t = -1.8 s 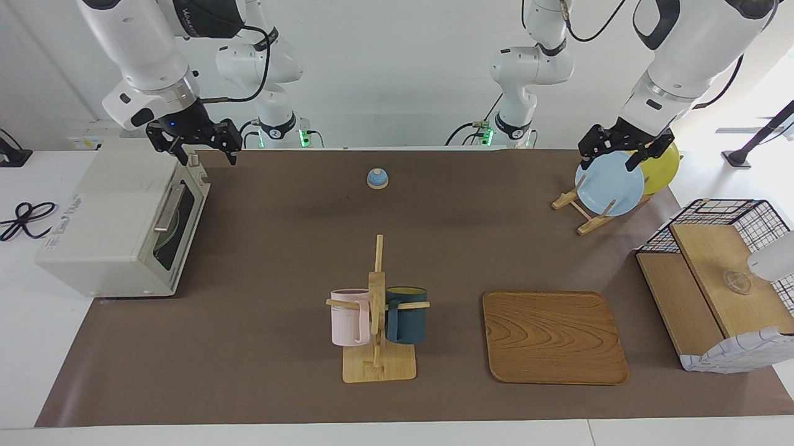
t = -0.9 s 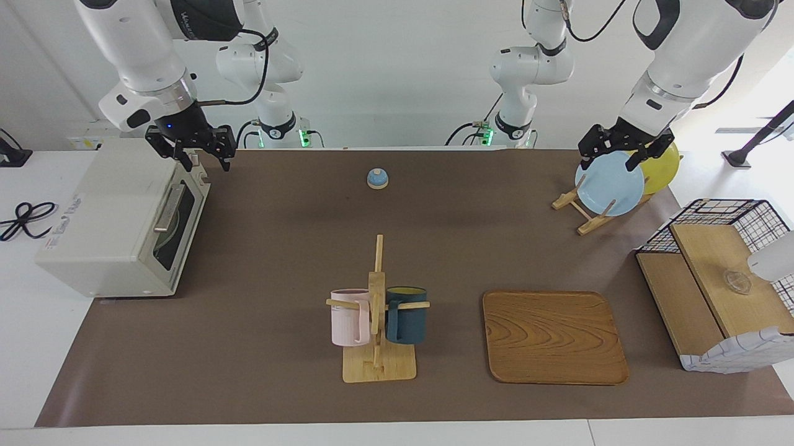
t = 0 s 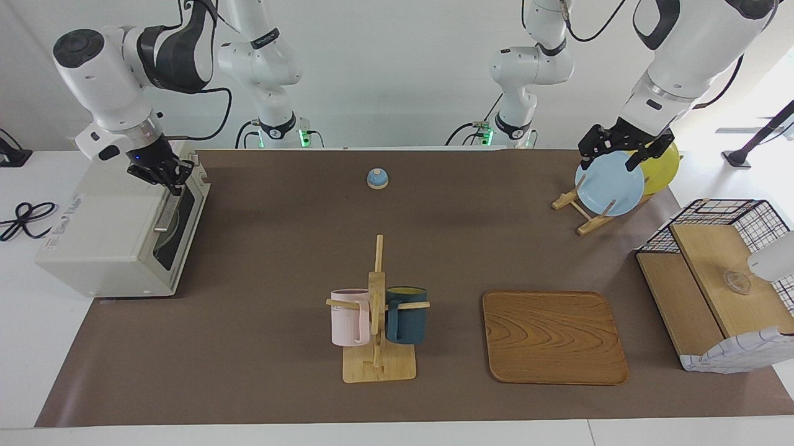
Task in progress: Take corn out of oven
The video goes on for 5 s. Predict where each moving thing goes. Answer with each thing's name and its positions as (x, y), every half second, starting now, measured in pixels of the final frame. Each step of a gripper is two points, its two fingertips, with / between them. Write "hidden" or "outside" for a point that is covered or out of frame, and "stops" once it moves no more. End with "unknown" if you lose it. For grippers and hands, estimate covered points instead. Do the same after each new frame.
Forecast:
toaster oven door: (176, 229) (176, 229) (176, 229) (180, 228) (191, 229) (201, 231) (209, 234) (213, 238) (216, 240) stops
pale green plate: hidden hidden hidden (152, 230) (157, 230) (162, 229) (167, 229) (171, 229) (174, 229) stops
yellow corn cob: hidden hidden hidden (153, 227) (158, 225) (163, 223) (168, 223) (172, 223) (175, 223) (180, 223) (182, 224)
robot's right gripper: (176, 193)/(177, 193) (170, 198)/(170, 198) (171, 201)/(172, 201) (185, 205)/(185, 205) (204, 215)/(204, 215) (231, 230)/(231, 230) (239, 236)/(240, 236) (245, 240)/(245, 240) (249, 243)/(250, 243) (254, 241)/(254, 241) (264, 240)/(268, 240)

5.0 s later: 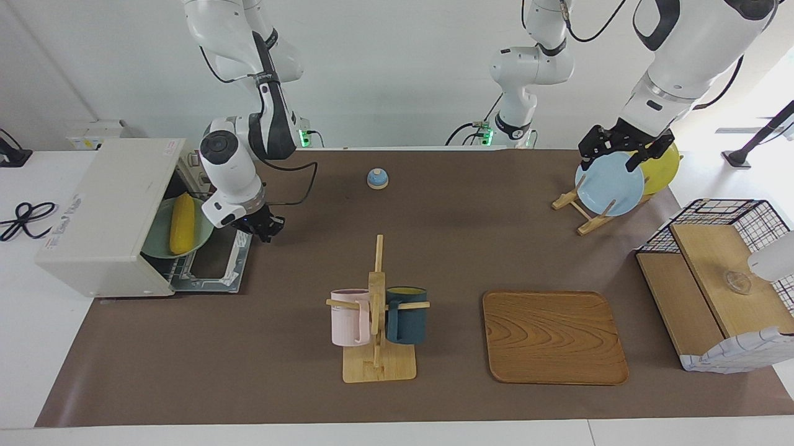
pale green plate: (179, 229) (180, 229) (180, 229) (180, 229) (180, 229) (180, 228) (181, 225) (197, 221) (232, 214) (316, 217) (368, 225)
yellow corn cob: (182, 224) (182, 224) (182, 224) (182, 224) (182, 224) (181, 224) (181, 222) (193, 217) (225, 210) (309, 214) (362, 223)
robot's right gripper: (264, 240)/(267, 241) (216, 219)/(248, 222) (206, 220)/(239, 224) (209, 217)/(236, 220) (201, 220)/(225, 222) (208, 221)/(225, 223) (211, 220)/(213, 220) (232, 214)/(233, 214) (277, 206)/(278, 206) (353, 216)/(354, 216) (404, 228)/(405, 228)

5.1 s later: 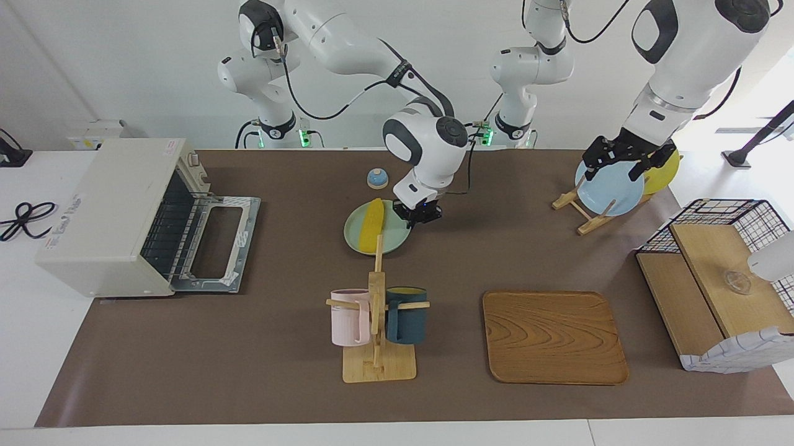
toaster oven door: (220, 244) (220, 244) (220, 244) (220, 244) (220, 244) (220, 244) (220, 244) (219, 243) (202, 234) (182, 229) (176, 229)
yellow corn cob: (372, 225) (379, 224) (380, 224) (380, 224) (380, 224) (380, 224) (380, 224) (380, 225) (399, 225) (465, 240) (528, 274)
robot's left gripper: (592, 176)/(633, 175) (595, 176)/(637, 175) (590, 176)/(632, 176) (532, 184)/(572, 189) (444, 193)/(480, 199) (388, 207)/(421, 214) (371, 223)/(401, 231) (369, 225)/(394, 231) (383, 228)/(402, 231) (452, 236)/(473, 237) (518, 275)/(540, 275)
robot's right gripper: (409, 228)/(410, 228) (413, 229)/(417, 230) (397, 223)/(421, 227) (332, 206)/(344, 208) (288, 220)/(290, 220) (269, 222)/(269, 222) (264, 221)/(264, 221) (258, 219)/(259, 219) (235, 202)/(236, 202) (190, 184)/(192, 185) (182, 178)/(188, 178)

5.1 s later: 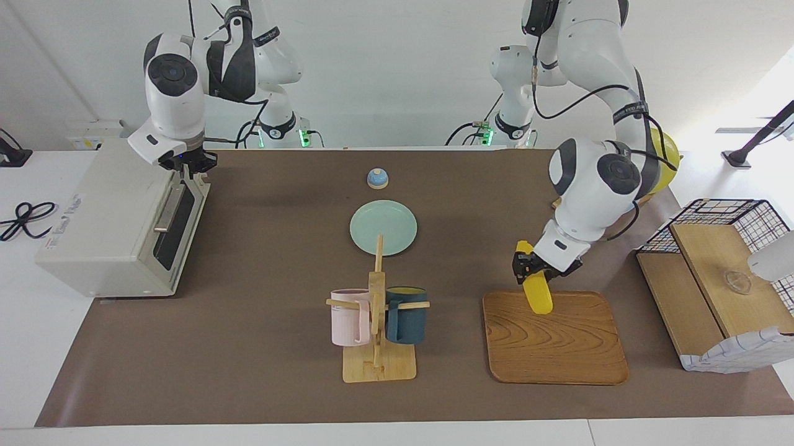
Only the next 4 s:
yellow corn cob: (533, 278) (546, 308) (553, 328) stops
robot's left gripper: (523, 281)/(545, 281) (544, 324)/(566, 323) (544, 332)/(565, 331) (539, 331)/(575, 330) (561, 307)/(599, 304) (602, 223)/(645, 216) (602, 145)/(645, 140) (599, 157)/(641, 151) (598, 160)/(639, 155)
robot's right gripper: (182, 175)/(189, 176) (191, 157)/(216, 158) (181, 158)/(226, 156) (187, 159)/(233, 156) (172, 162)/(218, 160) stops

